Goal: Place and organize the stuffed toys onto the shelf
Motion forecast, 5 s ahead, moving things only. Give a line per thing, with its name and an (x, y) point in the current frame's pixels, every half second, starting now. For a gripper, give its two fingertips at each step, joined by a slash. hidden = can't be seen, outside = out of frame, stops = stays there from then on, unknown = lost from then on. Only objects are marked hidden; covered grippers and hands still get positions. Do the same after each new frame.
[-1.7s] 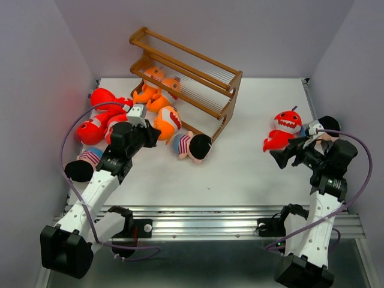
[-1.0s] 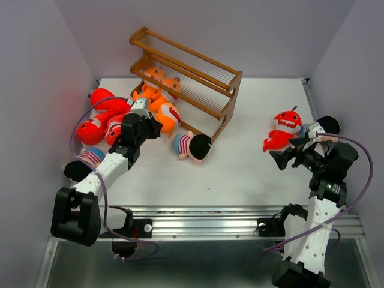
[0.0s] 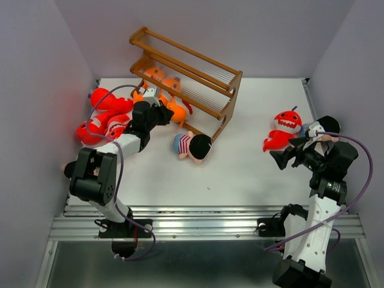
orange shark plush: (179, 110) (180, 109) (181, 109) (179, 111) (179, 114) (180, 115) (179, 114) (182, 109) (185, 103) stops
robot's left gripper: (173, 112)/(173, 112) (174, 106)/(174, 106) (175, 107)/(175, 107) (172, 117)/(172, 117) (165, 126)/(174, 126) (166, 127)/(179, 128) (173, 129)/(173, 129) (176, 123)/(176, 123) (179, 113)/(179, 113) (182, 115)/(182, 115) (177, 114)/(180, 114)

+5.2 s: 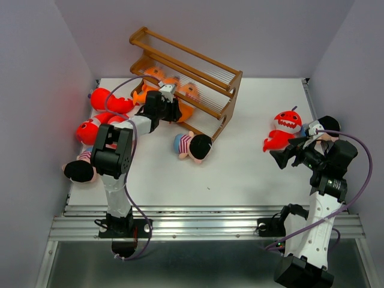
robot's left gripper: (174, 113)/(181, 114) (163, 108)/(177, 110) (150, 99)/(169, 101) (138, 113)/(158, 114) (140, 126)/(159, 129) (141, 126)/(161, 130) (141, 126)/(160, 131) (136, 128)/(157, 131) (127, 126)/(149, 127) (125, 128)/(147, 129) (142, 127)/(161, 134)
robot's right gripper: (271, 149)/(288, 139) (271, 149)/(288, 139) (271, 149)/(288, 139) (271, 149)/(288, 139) (266, 159)/(280, 146) (267, 155)/(277, 141) (238, 167)/(241, 149) (213, 162)/(211, 141) (199, 156)/(196, 136) (199, 151)/(198, 145) (202, 154)/(202, 151)

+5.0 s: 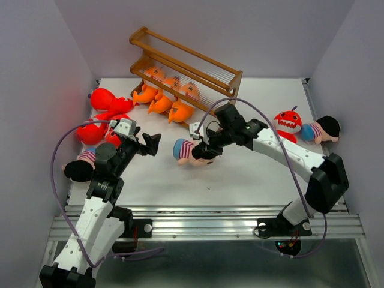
boy doll in striped shirt: (195, 152) (217, 171) (232, 184) (230, 187) (230, 188) (230, 190) (230, 194) (228, 191) (227, 191) (227, 190) (228, 184)
robot's left gripper: (141, 127)/(160, 134) (179, 141)/(191, 157) (197, 158)/(205, 179) (200, 165)/(206, 187) (202, 168)/(206, 191) (202, 167)/(206, 190) (205, 170)/(207, 193) (207, 178)/(205, 202) (213, 180)/(212, 199) (214, 190)/(214, 190) (214, 189)/(214, 190)
robot's right gripper: (201, 154)/(201, 151) (232, 170)/(232, 167) (238, 185)/(237, 182) (236, 187)/(236, 184) (236, 189)/(236, 186) (235, 191)/(235, 187) (236, 193)/(235, 190) (234, 189)/(233, 186) (233, 191)/(232, 188) (234, 191)/(232, 184) (236, 177)/(236, 158)

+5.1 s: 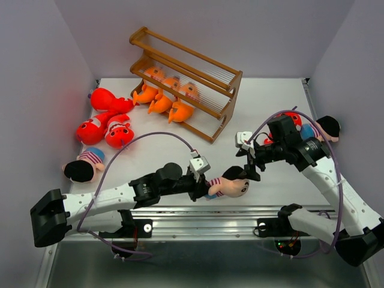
boy doll in striped shirt: (229, 183) (225, 175) (223, 168) (224, 166) (224, 163) (223, 161) (219, 154) (209, 137) (202, 115) (203, 100) (212, 96)
robot's left gripper: (213, 187)/(214, 188) (209, 178)/(210, 179) (212, 177)/(213, 178) (206, 170)/(217, 180) (197, 165)/(210, 178) (200, 164)/(214, 176) (210, 169)/(210, 169) (189, 144)/(190, 145) (189, 125)/(191, 125) (198, 112)/(199, 112) (206, 106)/(207, 106)
robot's right gripper: (237, 176)/(236, 156) (238, 172)/(238, 151) (232, 169)/(233, 151) (231, 158)/(231, 158) (232, 155)/(232, 155) (231, 154)/(231, 154) (231, 154)/(232, 153) (244, 142)/(260, 129) (255, 143)/(273, 137) (256, 141)/(274, 134) (257, 141)/(275, 134)

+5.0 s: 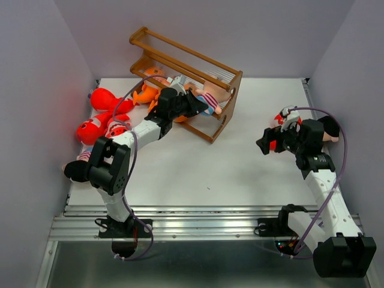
robot's left gripper: (206, 106)/(207, 106) (208, 105)/(210, 105) (205, 107)/(214, 104) (203, 104)/(215, 101) (197, 106)/(210, 104) (191, 103)/(205, 101) (193, 105)/(203, 104) (198, 106)/(204, 105) (197, 103)/(204, 101) (188, 104)/(201, 101) (159, 102)/(177, 104)

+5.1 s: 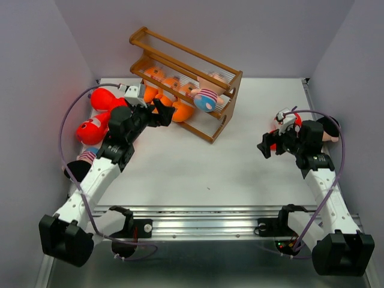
boy doll in striped shirt: (321, 130) (321, 130) (321, 130) (321, 130) (321, 130) (321, 130) (321, 130) (321, 130) (315, 130) (292, 132) (278, 133)
robot's left gripper: (155, 106)/(173, 108) (146, 125)/(165, 129) (145, 124)/(165, 128) (145, 124)/(165, 128) (145, 124)/(164, 128) (145, 124)/(165, 129) (146, 125)/(165, 129) (146, 125)/(165, 129) (147, 125)/(166, 130) (158, 126)/(175, 134) (169, 135)/(182, 142)
robot's right gripper: (258, 145)/(275, 135) (264, 145)/(283, 137) (291, 141)/(312, 141) (301, 137)/(322, 141) (309, 136)/(331, 140) (316, 127)/(338, 132) (321, 125)/(341, 130) (327, 128)/(333, 129) (326, 124)/(326, 124) (315, 109)/(315, 109) (281, 134)/(281, 134)

